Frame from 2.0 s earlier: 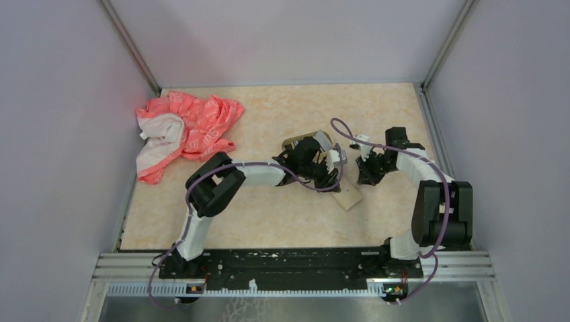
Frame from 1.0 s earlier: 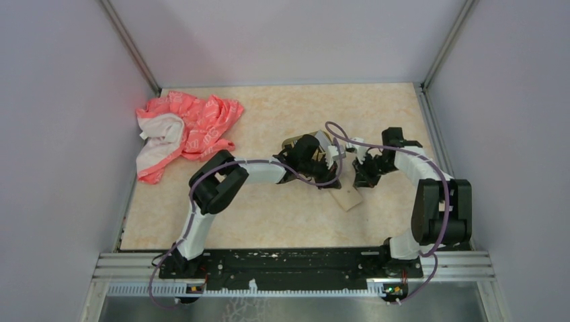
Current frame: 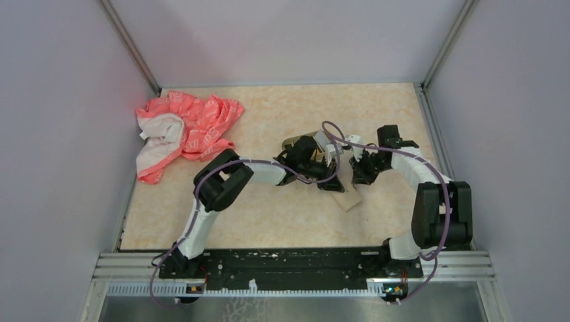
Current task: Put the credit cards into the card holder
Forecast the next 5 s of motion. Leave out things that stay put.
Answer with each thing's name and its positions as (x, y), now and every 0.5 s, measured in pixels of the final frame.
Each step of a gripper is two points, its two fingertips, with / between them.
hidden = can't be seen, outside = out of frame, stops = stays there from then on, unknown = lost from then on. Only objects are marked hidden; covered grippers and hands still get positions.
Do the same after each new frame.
robot's left gripper: (344, 191)/(344, 191) (348, 188)/(348, 188) (348, 187)/(348, 187) (348, 187)/(348, 187) (348, 187)/(348, 187) (348, 187)/(348, 187) (347, 188)/(347, 188) (339, 182)/(342, 183) (287, 148)/(300, 160) (244, 150)/(259, 162) (238, 160)/(253, 173)
robot's right gripper: (353, 182)/(353, 182) (354, 182)/(354, 182) (354, 189)/(354, 189) (354, 190)/(354, 189) (353, 191)/(353, 190) (352, 191)/(352, 191) (350, 192)/(350, 192) (350, 186)/(356, 173) (360, 152)/(382, 138) (364, 126)/(391, 121) (364, 128)/(391, 121)

